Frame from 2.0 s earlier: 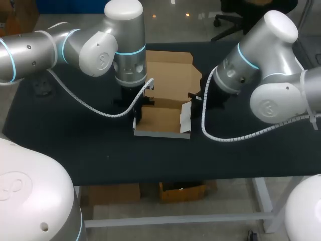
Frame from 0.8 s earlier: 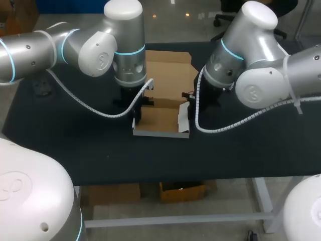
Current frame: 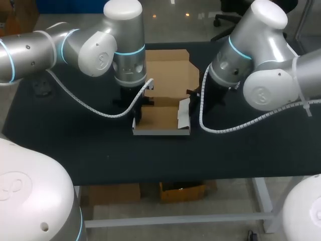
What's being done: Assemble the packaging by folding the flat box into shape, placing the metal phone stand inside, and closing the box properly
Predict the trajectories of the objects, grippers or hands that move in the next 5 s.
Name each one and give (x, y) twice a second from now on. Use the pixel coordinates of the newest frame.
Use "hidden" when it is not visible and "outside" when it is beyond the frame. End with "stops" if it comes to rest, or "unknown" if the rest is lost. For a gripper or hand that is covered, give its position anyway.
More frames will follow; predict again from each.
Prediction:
cardboard box: (161, 93) (164, 94) (164, 94) (163, 94) (162, 93) (162, 93) (162, 93) (162, 93) (162, 93) (165, 95) (168, 97)
robot's left gripper: (135, 119) (136, 119) (136, 119) (136, 119) (135, 119) (135, 119) (135, 119) (138, 116) (135, 113) (124, 108) (122, 108)
robot's right gripper: (196, 114) (199, 113) (196, 116) (191, 118) (190, 117) (189, 119) (189, 119) (189, 119) (189, 120) (191, 121) (199, 121)

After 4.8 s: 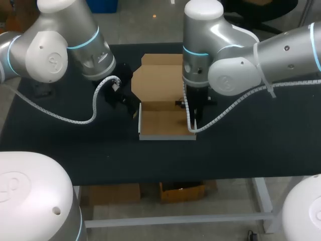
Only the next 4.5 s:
cardboard box: (167, 97) (168, 96) (170, 95) (171, 95) (172, 94) (174, 92) (174, 89) stops
robot's left gripper: (124, 108) (118, 109) (116, 110) (117, 105) (114, 106) (113, 109) stops
robot's right gripper: (196, 122) (200, 120) (199, 120) (200, 119) (202, 119) (204, 117) (202, 113) stops

